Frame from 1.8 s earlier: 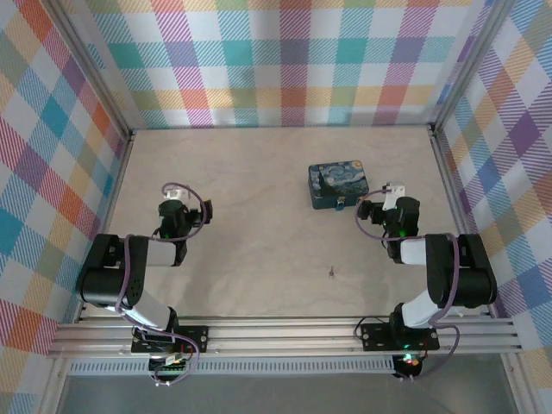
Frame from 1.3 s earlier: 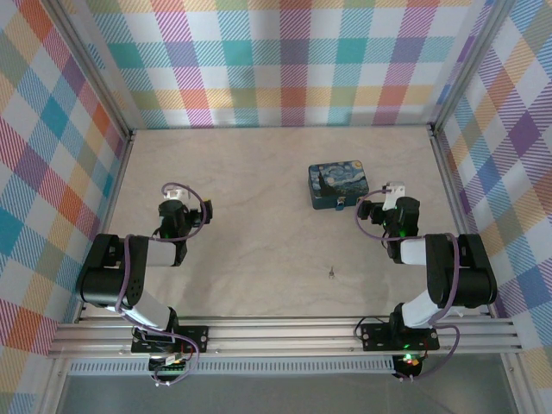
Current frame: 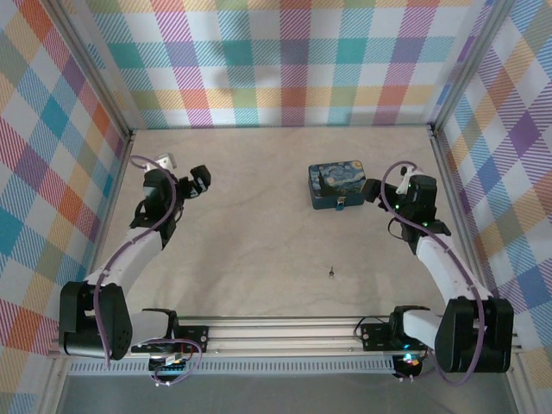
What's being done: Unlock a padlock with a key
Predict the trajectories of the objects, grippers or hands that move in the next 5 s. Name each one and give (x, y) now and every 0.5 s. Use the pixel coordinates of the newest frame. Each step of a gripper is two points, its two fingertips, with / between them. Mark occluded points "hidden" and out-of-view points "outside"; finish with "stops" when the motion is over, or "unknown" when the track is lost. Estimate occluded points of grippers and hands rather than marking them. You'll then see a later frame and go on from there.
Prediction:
robot's left gripper: (177, 177)/(204, 169) (237, 201)/(259, 193) (252, 209)/(274, 202) (250, 208)/(272, 201) (250, 208)/(272, 201) (249, 207)/(271, 200) (257, 208)/(277, 199) (287, 210)/(293, 188) (304, 214)/(304, 191) (303, 208)/(302, 197) (303, 203)/(302, 200)
robot's right gripper: (371, 182)/(398, 191) (337, 235)/(354, 243) (331, 269)/(341, 273) (330, 275)/(336, 277) (331, 274)/(333, 275) (327, 267)/(328, 267) (322, 248)/(322, 248) (314, 222)/(315, 222) (295, 204)/(296, 204) stops

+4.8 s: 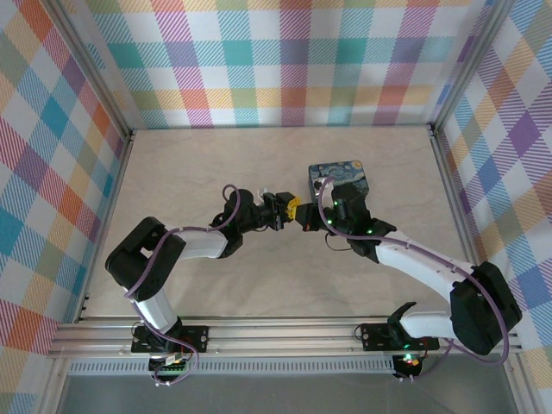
robot's left gripper: (303, 204)/(302, 199) (303, 203)/(302, 200) (302, 203)/(302, 201) (303, 203)/(303, 203) (290, 178)/(290, 178) (291, 171)/(291, 171) (291, 170)/(292, 170) (291, 170)/(292, 170) (290, 170)/(292, 169) (280, 168)/(293, 168) (307, 175)/(326, 177)
robot's right gripper: (295, 207)/(295, 207) (297, 206)/(298, 206) (299, 206)/(299, 206) (301, 208)/(302, 208) (298, 198)/(308, 196) (290, 191)/(296, 188) (287, 184)/(291, 183) (285, 182)/(287, 182) (287, 184)/(288, 184) (310, 199)/(310, 199) (354, 208)/(355, 208)

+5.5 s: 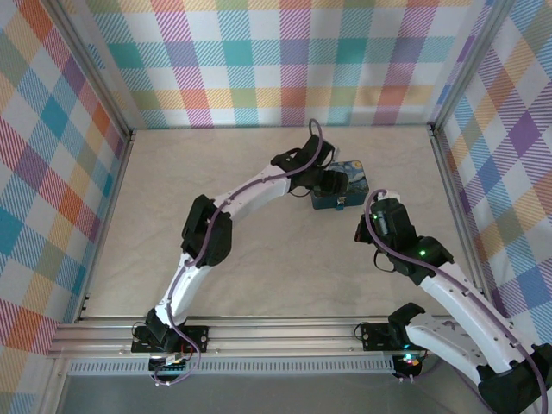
blue Starry Night tin box: (338, 185) (335, 187) (328, 192) (306, 201) (293, 203) (292, 202) (293, 202) (293, 201) (293, 201) (298, 202) (302, 203)
small blue padlock: (340, 206) (336, 209) (329, 214) (306, 224) (289, 224) stops
robot's left gripper: (326, 180)/(345, 186) (324, 188)/(343, 195) (312, 195)/(331, 204) (284, 209)/(304, 216) (269, 194)/(290, 198) (266, 191)/(287, 195) (242, 209)/(269, 212) (241, 208)/(268, 212) (248, 215)/(272, 220) (256, 224)/(276, 228) (267, 225)/(283, 229)
robot's right gripper: (368, 216)/(369, 216) (369, 216)/(369, 217) (369, 217)/(370, 217) (366, 218)/(367, 218) (356, 216)/(357, 216) (332, 217)/(333, 217) (304, 202)/(305, 202) (302, 200)/(302, 201) (302, 204)/(303, 204) (301, 208)/(302, 208) (309, 209)/(309, 209)

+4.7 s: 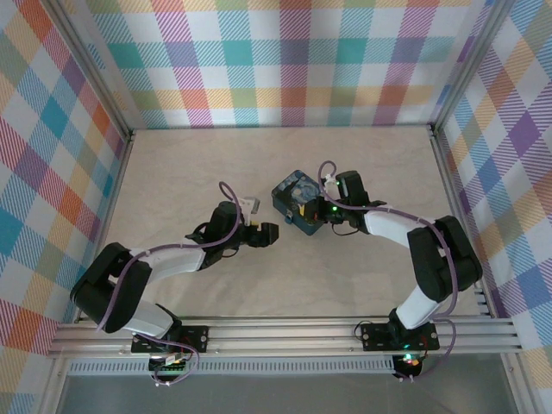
robot's left gripper: (260, 223)/(278, 228) (271, 223)/(286, 229) (280, 223)/(294, 229) (283, 223)/(296, 229) (286, 221)/(299, 227) (291, 217)/(302, 223) (292, 217)/(301, 222) (293, 218)/(302, 224) (299, 224)/(307, 229) (299, 222)/(307, 225) (300, 223)/(306, 225)
robot's right gripper: (304, 208)/(304, 209) (309, 209)/(309, 209) (298, 192)/(299, 192) stops

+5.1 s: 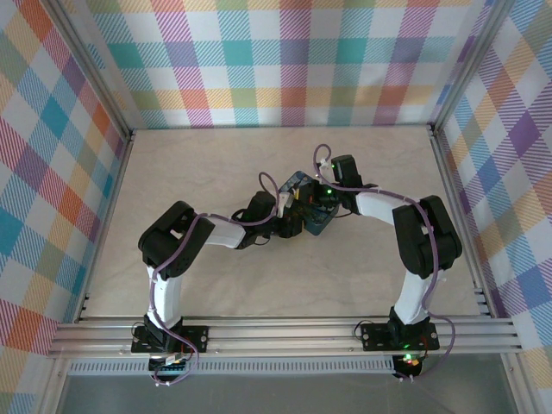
small metal key: hidden hidden (309, 225) (311, 232) (312, 236) (311, 234) (307, 230) (306, 229) (304, 225) stops
robot's right gripper: (297, 193)/(297, 194) (303, 184)/(304, 184) (315, 214)/(316, 214) (316, 234)/(316, 234) (315, 237)/(316, 237) (315, 237)/(315, 237) (310, 231)/(311, 230) (310, 231)/(311, 230) (310, 227)/(311, 227) stops

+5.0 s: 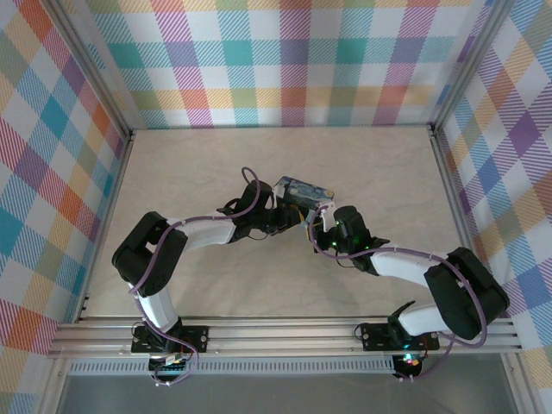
robot's left gripper: (301, 221)/(304, 220) (300, 221)/(303, 220) (300, 221)/(303, 219) (300, 220)/(304, 219) (300, 220)/(303, 218) (300, 219)/(303, 218) (300, 217)/(303, 215) (301, 217)/(304, 215) (301, 224)/(304, 222) (300, 224)/(305, 220) (289, 230)/(300, 221)

